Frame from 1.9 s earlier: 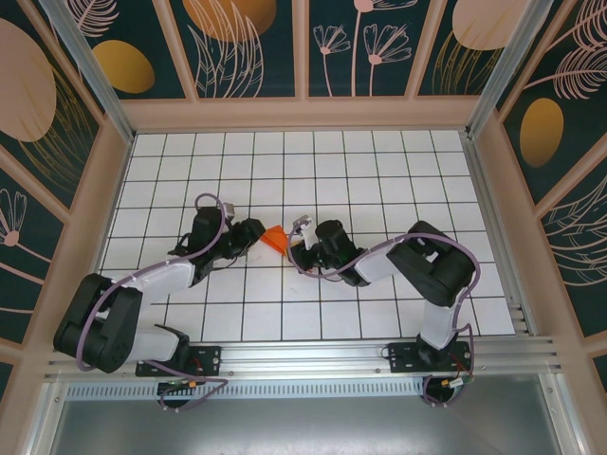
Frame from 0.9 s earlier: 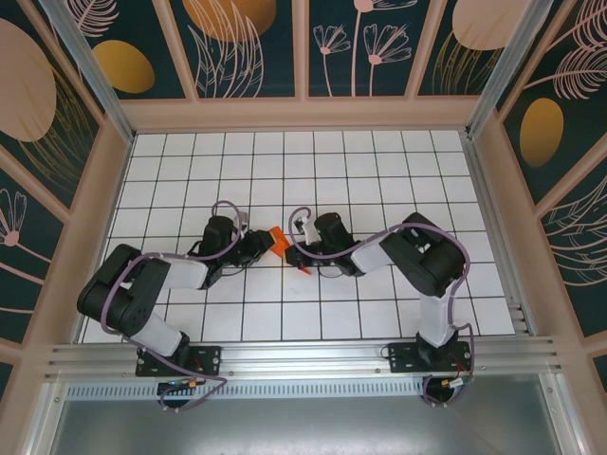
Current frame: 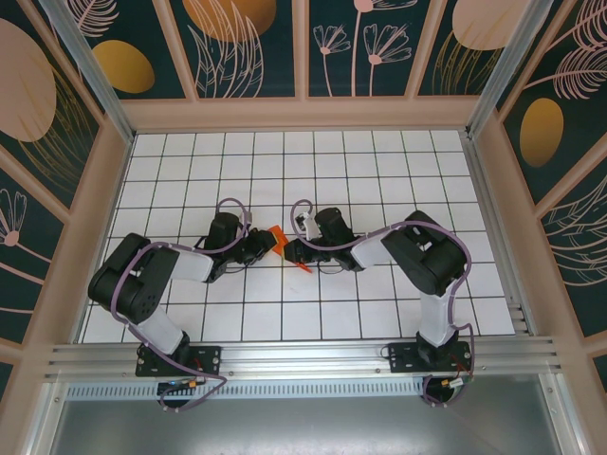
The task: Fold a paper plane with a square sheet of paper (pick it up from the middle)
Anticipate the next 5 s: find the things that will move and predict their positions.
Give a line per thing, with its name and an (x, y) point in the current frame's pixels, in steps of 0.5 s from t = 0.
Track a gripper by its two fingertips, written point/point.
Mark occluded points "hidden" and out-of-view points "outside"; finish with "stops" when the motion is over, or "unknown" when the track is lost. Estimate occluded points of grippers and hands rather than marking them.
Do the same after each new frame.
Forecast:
robot's right gripper: (283, 253)/(287, 252) (286, 255)/(288, 254) (287, 256)/(287, 256) (288, 256)/(288, 256) (287, 255)/(288, 255) (286, 255)/(291, 256) (291, 257)/(293, 257) (293, 257)/(294, 257) (293, 256)/(294, 256) (293, 257)/(295, 258) (295, 255)/(300, 256)

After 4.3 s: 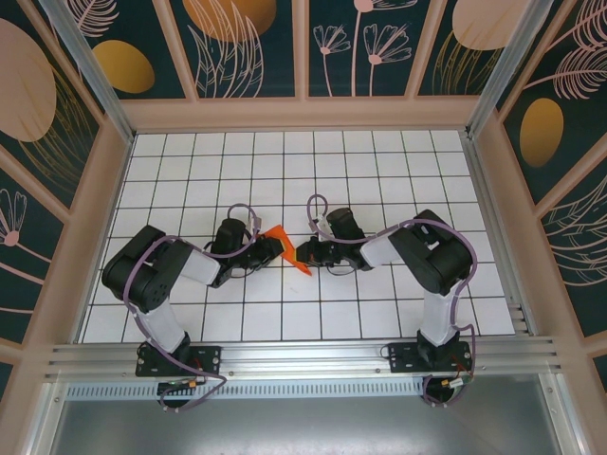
robot's right gripper: (294, 257)/(295, 258) (293, 254)/(298, 256) (296, 260)/(301, 260) (294, 259)/(295, 259) (297, 259)/(297, 260) (297, 259)/(297, 259) (298, 262)/(300, 263) (300, 267)/(301, 267) (301, 270)/(303, 270) (303, 259)/(310, 260) (300, 256)/(307, 256)

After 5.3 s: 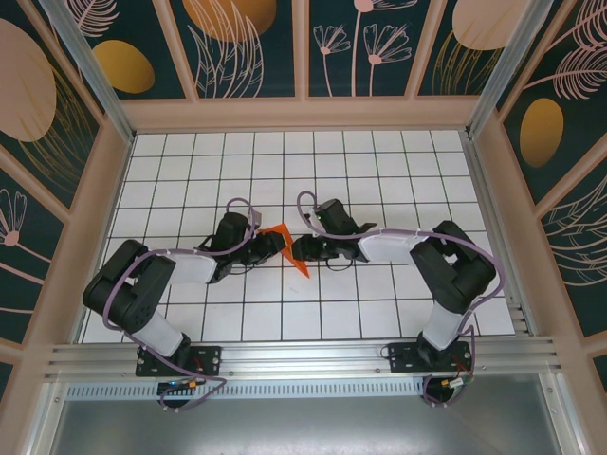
robot's right gripper: (293, 253)/(302, 253) (290, 259)/(300, 257) (289, 259)/(300, 255) (287, 262)/(300, 257) (288, 261)/(299, 257) (290, 260)/(294, 259) stops

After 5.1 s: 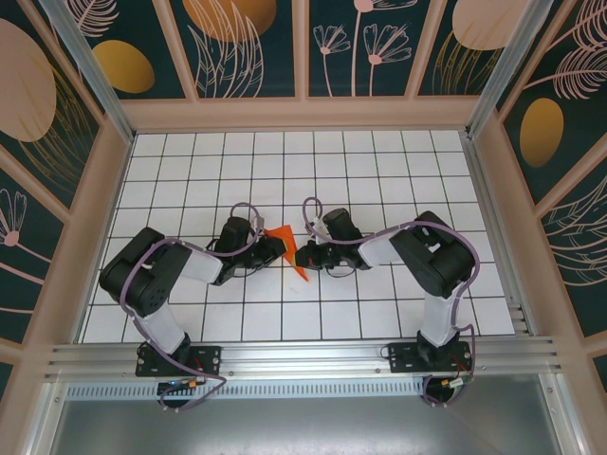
robot's right gripper: (293, 262)/(294, 263) (293, 263)/(294, 263) (291, 262)/(296, 263) (295, 263)/(299, 265) (297, 266)/(298, 266) (298, 266)/(298, 267) (299, 266)/(303, 267) (303, 271)/(305, 272) (296, 258)/(298, 258) (293, 267)/(294, 267) (294, 270)/(295, 271)

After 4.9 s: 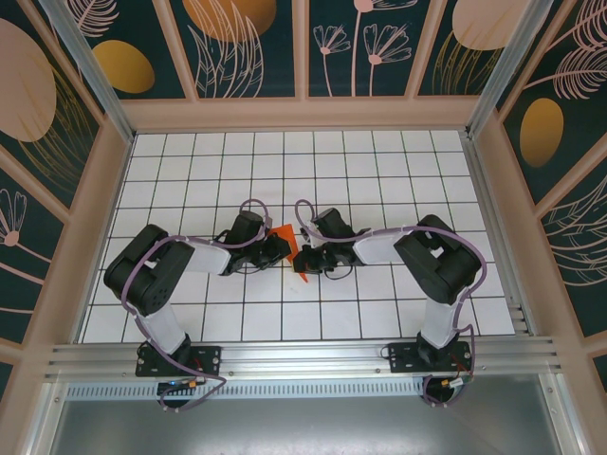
robot's left gripper: (288, 253)/(291, 251) (288, 253)/(290, 251) (288, 253)/(290, 251) (288, 251)/(292, 250) (280, 239)/(284, 238) (254, 210)/(259, 209) (276, 223)/(279, 222) (283, 238)/(285, 237) stops
robot's right gripper: (294, 270)/(295, 270) (299, 276)/(300, 276) (303, 280)/(304, 280) (303, 281)/(304, 281) (303, 280)/(304, 280) (301, 278)/(301, 278) (293, 268)/(293, 268) (293, 268)/(293, 268) (298, 269)/(299, 269) (304, 274)/(304, 274) (301, 255)/(301, 255)

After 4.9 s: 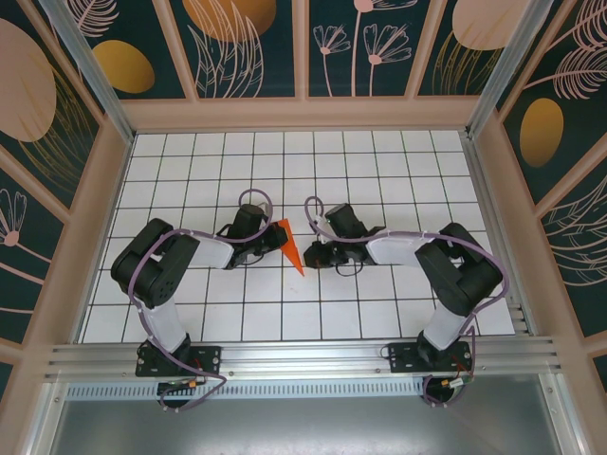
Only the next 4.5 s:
orange folded paper: (285, 241) (285, 241) (285, 241) (284, 241) (284, 241) (284, 241) (283, 241) (296, 234) (322, 223) (317, 241)
robot's left gripper: (284, 237)/(285, 236) (284, 237)/(285, 236) (284, 237)/(285, 236) (284, 236)/(285, 236) (274, 218)/(285, 214) (270, 234)/(289, 228) (269, 239)/(277, 236) (282, 227)/(283, 227) (313, 221)/(313, 220) (307, 241)/(307, 240)
robot's right gripper: (305, 262)/(305, 262) (292, 260)/(292, 260) (296, 268)/(296, 268) (305, 277)/(305, 277) (331, 225)/(343, 226) (344, 224)/(368, 230) (345, 223)/(369, 230) (346, 218)/(369, 225) (344, 215)/(364, 219) (330, 239)/(338, 240)

